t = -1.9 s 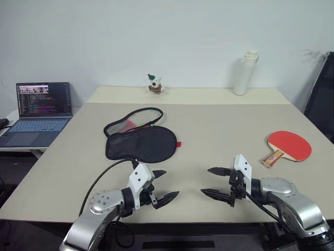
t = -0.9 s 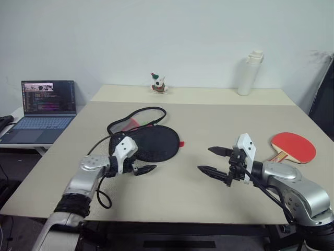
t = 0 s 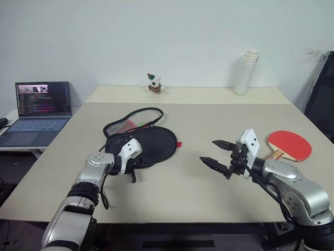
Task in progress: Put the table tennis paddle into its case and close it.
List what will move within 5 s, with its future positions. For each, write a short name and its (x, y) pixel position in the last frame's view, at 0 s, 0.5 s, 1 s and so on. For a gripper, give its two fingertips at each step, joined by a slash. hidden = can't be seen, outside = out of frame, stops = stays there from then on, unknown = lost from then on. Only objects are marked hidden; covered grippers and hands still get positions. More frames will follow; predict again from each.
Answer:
black and red paddle case: (139, 135) (161, 137) (164, 141) (164, 143) (162, 143) (155, 141) (153, 141) (161, 141) (184, 142) (181, 142) (181, 142)
green ring zipper pull: (142, 127) (158, 128) (159, 129) (159, 129) (158, 129) (155, 129) (153, 129) (158, 129) (170, 131) stops
left gripper: (153, 161)/(155, 164) (189, 151)/(192, 154) (189, 151)/(193, 156) (151, 150)/(157, 161) (139, 149)/(146, 159) (148, 153)/(151, 157) (149, 153)/(152, 157) (152, 152)/(158, 157) (158, 146)/(170, 158) (162, 147)/(172, 160) (160, 145)/(169, 158)
right gripper: (212, 142)/(199, 157) (220, 140)/(207, 155) (219, 143)/(206, 155) (209, 151)/(195, 156) (197, 152)/(186, 156) (178, 153)/(175, 155) (181, 155)/(179, 158) (194, 151)/(192, 153) (224, 138)/(222, 141) (222, 138)/(218, 141) (224, 146)/(211, 152)

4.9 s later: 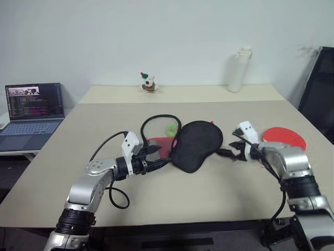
black and red paddle case: (181, 142) (182, 142) (188, 143) (194, 143) (199, 141) (200, 140) (200, 142) (199, 142) (198, 142) (196, 141) (195, 142)
red table tennis paddle: (282, 144) (282, 144) (282, 144) (282, 144) (282, 144) (282, 144) (282, 144) (281, 143) (280, 143) (270, 134) (266, 140)
green ring zipper pull: (173, 130) (173, 130) (175, 131) (177, 132) (181, 132) (182, 131) (182, 131) (182, 131) (181, 131) (179, 131) (178, 132)
left gripper: (162, 147)/(172, 160) (152, 139)/(159, 151) (154, 140)/(162, 152) (158, 141)/(166, 153) (160, 142)/(169, 155) (162, 143)/(170, 156) (167, 143)/(175, 156) (173, 141)/(180, 154) (172, 140)/(179, 153) (170, 142)/(177, 155) (171, 142)/(178, 156)
right gripper: (229, 144)/(215, 151) (204, 154)/(193, 159) (210, 155)/(204, 158) (218, 155)/(216, 157) (229, 150)/(227, 152) (237, 138)/(233, 144) (254, 129)/(245, 142) (271, 148)/(258, 151) (273, 155)/(262, 156) (274, 151)/(267, 152) (274, 155)/(265, 158)

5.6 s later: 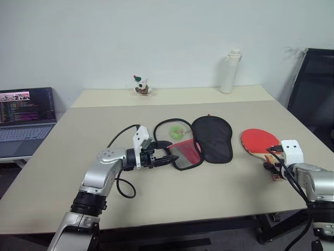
black and red paddle case: (194, 142) (193, 142) (193, 141) (198, 141) (198, 141) (198, 141) (198, 141) (197, 140) (197, 140) (198, 140) (214, 135)
red table tennis paddle: (262, 148) (260, 147) (260, 140) (224, 131) (216, 130) stops
left gripper: (173, 143)/(179, 157) (172, 145)/(179, 158) (170, 145)/(177, 158) (171, 146)/(176, 160) (171, 146)/(176, 160) (171, 146)/(176, 161) (171, 146)/(176, 161) (159, 144)/(168, 155) (152, 146)/(160, 154) (169, 147)/(172, 150) (212, 126)/(213, 128)
right gripper: (273, 161)/(264, 165) (269, 159)/(260, 161) (269, 152)/(260, 153) (232, 144)/(225, 145) (225, 143)/(217, 145) (225, 145)/(218, 146) (224, 142)/(211, 143) (221, 135)/(206, 142) (223, 136)/(209, 145) (226, 135)/(212, 146) (245, 136)/(230, 146)

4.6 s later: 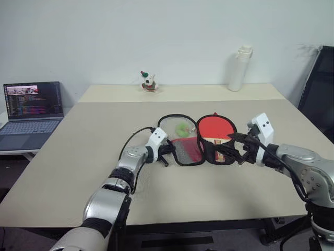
black and red paddle case: (198, 140) (218, 134) (215, 137) (219, 138) (213, 138) (210, 138) (191, 149) (189, 164) (192, 176) (193, 177) (194, 177)
red table tennis paddle: (216, 133) (216, 133) (214, 132) (218, 133) (212, 133) (208, 134) (190, 144) (187, 158) (190, 168) stops
green ring zipper pull: (183, 130) hidden (181, 131) (185, 131) (180, 131) (177, 132) (161, 139) (155, 150) (153, 162) stops
left gripper: (174, 146)/(175, 149) (221, 121)/(222, 123) (197, 125)/(198, 127) (169, 130)/(170, 131) (170, 130)/(171, 132) (165, 139)/(166, 141) (163, 155)/(164, 157) (162, 170)/(162, 172) (162, 176)/(162, 178) (161, 174)/(161, 177) (160, 173)/(160, 175)
right gripper: (227, 135)/(212, 146) (250, 136)/(234, 145) (253, 132)/(236, 137) (241, 144)/(226, 146) (236, 144)/(222, 145) (219, 146)/(215, 148) (200, 158)/(198, 160) (199, 173)/(197, 175) (205, 186)/(202, 189) (209, 178)/(203, 184) (213, 170)/(204, 179)

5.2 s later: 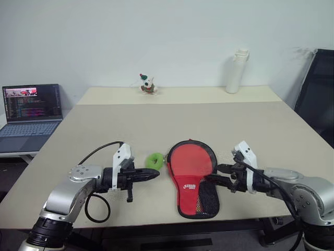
green ring zipper pull: (155, 162) (158, 161) (161, 160) (163, 157) (166, 151) (168, 144) (175, 135) (188, 132) (200, 133) hidden hidden
left gripper: (159, 172)/(160, 174) (156, 166)/(159, 171) (155, 159)/(162, 169) (157, 157)/(163, 165) (161, 154)/(162, 156) (164, 143)/(164, 145) (172, 132)/(172, 134) (186, 129)/(187, 132) (200, 132)/(202, 134) (206, 134)/(208, 136) (212, 135)/(218, 146)
right gripper: (214, 167)/(204, 177) (205, 160)/(195, 170) (195, 154)/(185, 164) (190, 151)/(178, 161) (191, 156)/(180, 166) (191, 159)/(179, 169) (189, 160)/(176, 170) (188, 164)/(176, 175) (189, 169)/(177, 181) stops

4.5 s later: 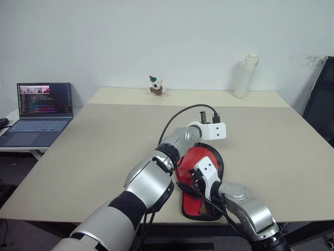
green ring zipper pull: hidden hidden (202, 134) (201, 134) (200, 133) (199, 133) (199, 133) (197, 133) (194, 133) stops
left gripper: (206, 134)/(208, 136) (212, 135)/(218, 146) (210, 128)/(222, 140) (196, 125)/(211, 132) (186, 141)/(198, 153) (185, 150)/(194, 168) (183, 154)/(192, 172) (180, 156)/(189, 175) (175, 155)/(185, 173) (169, 147)/(180, 163) (163, 139)/(175, 153)
right gripper: (188, 170)/(176, 183) (187, 171)/(175, 183) (187, 172)/(174, 183) (188, 172)/(177, 182) (198, 165)/(188, 173) (216, 148)/(206, 156) (210, 136)/(200, 140) (205, 131)/(196, 136) (196, 133)/(188, 141) (200, 138)/(191, 144) (204, 142)/(194, 147)

